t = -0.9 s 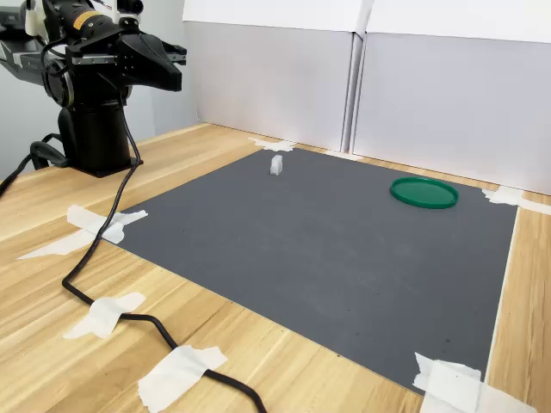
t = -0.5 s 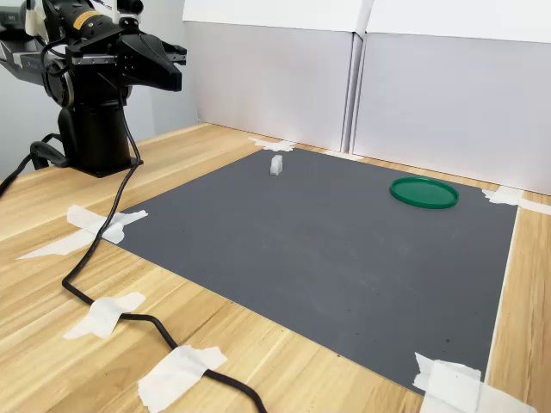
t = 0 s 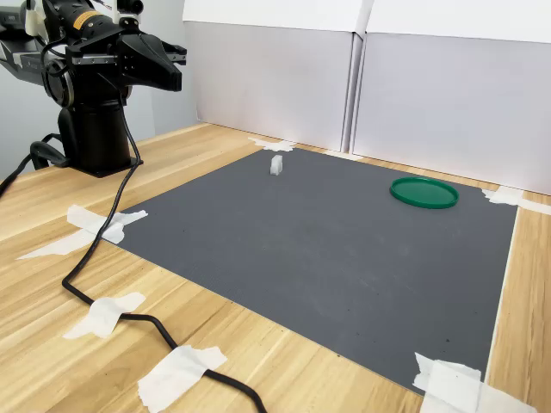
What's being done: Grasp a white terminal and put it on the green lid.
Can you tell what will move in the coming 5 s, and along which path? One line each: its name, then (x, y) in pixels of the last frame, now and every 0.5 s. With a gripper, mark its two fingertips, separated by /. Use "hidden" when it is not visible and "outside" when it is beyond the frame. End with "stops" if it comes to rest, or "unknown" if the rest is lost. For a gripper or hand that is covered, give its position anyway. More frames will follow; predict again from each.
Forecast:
black robot gripper: (179, 82)/(185, 57) (179, 80)/(185, 55) (178, 74)/(184, 49) (183, 67)/(191, 47) (196, 59)/(209, 49) (221, 80)/(233, 74) (253, 120)/(262, 115) (273, 149)/(279, 144) (275, 159)/(279, 155) (276, 169)/(280, 166) (326, 162)/(329, 159)

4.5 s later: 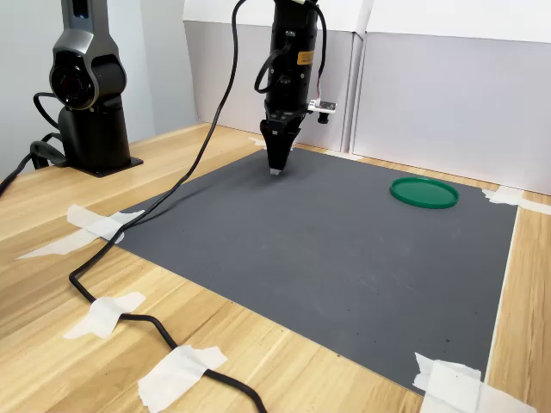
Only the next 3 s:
white terminal: (276, 165) hidden hidden hidden hidden (418, 183) (418, 183)
black robot gripper: (276, 169)/(280, 166) (326, 162)/(329, 159) (376, 155)/(378, 152) (410, 152)/(410, 148) (420, 157)/(415, 147) (415, 139)/(408, 127) (358, 53)/(362, 49)

